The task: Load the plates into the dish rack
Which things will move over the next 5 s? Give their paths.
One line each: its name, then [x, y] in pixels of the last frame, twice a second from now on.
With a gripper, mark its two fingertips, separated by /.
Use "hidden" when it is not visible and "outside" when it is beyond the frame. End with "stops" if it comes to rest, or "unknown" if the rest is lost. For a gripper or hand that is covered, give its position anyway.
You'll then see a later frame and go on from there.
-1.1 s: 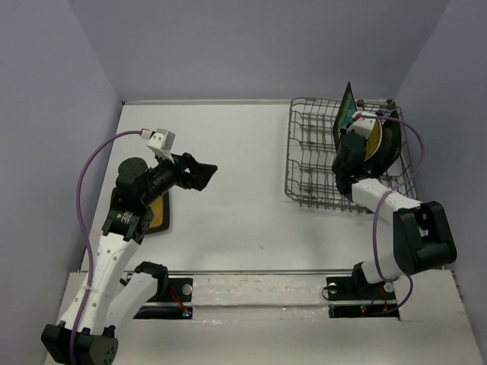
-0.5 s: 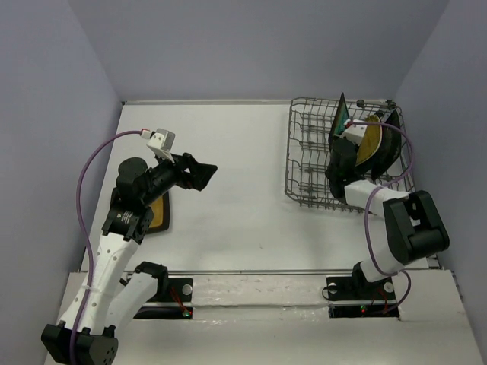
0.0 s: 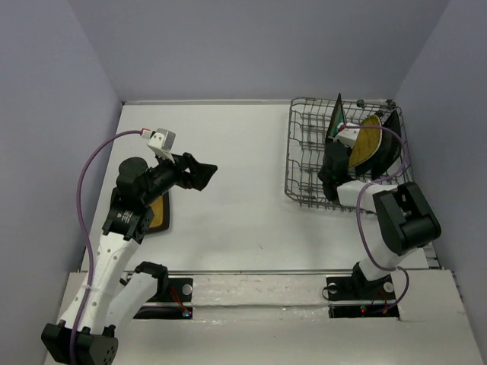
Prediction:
teal square plate: [335, 129] [338, 139] stops
amber square plate with black rim: [146, 207] [146, 207] [146, 207] [146, 207] [146, 207] [146, 207] [146, 207] [145, 209] [160, 208] [207, 161] [303, 105]
robot's left gripper: [195, 159]/[216, 166] [194, 158]/[215, 164] [188, 158]/[210, 162] [174, 158]/[197, 156] [141, 156]/[167, 149] [148, 156]/[174, 151] [149, 156]/[176, 152] [152, 156]/[179, 153] [154, 156]/[180, 154] [155, 157]/[181, 156] [161, 157]/[187, 158]
robot's right gripper: [342, 141]/[344, 141] [339, 143]/[349, 149] [334, 131]/[356, 142] [295, 134]/[313, 139] [199, 181]/[211, 180] [173, 208]/[183, 209] [157, 209]/[165, 213] [158, 216]/[158, 216] [177, 211]/[177, 211] [228, 164]/[228, 164] [315, 120]/[315, 120]

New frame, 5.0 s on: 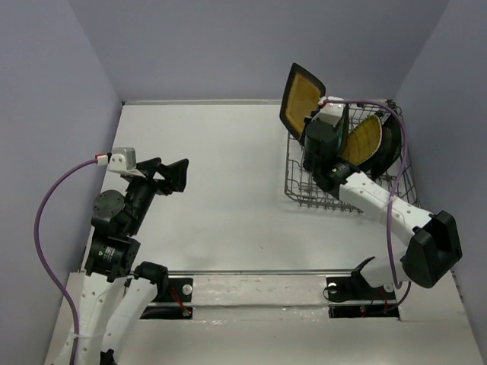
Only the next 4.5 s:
amber square plate with black rim: [302, 105] [310, 111] [311, 118] [315, 124] [312, 128] [310, 133] stops
robot's left gripper: [161, 157]/[187, 158] [171, 158]/[196, 160] [178, 159]/[202, 163] [179, 160]/[204, 163] [179, 160]/[204, 163] [178, 159]/[203, 163] [178, 159]/[203, 163] [175, 159]/[200, 161] [177, 159]/[202, 161] [171, 146]/[194, 153]
robot's right gripper: [312, 120]/[313, 120] [318, 124]/[318, 124] [318, 132]/[318, 132] [321, 135]/[321, 136] [319, 139]/[319, 140] [310, 150]/[313, 151] [308, 154]/[316, 157] [301, 146]/[322, 154] [315, 133]/[338, 137] [365, 156]/[380, 152]

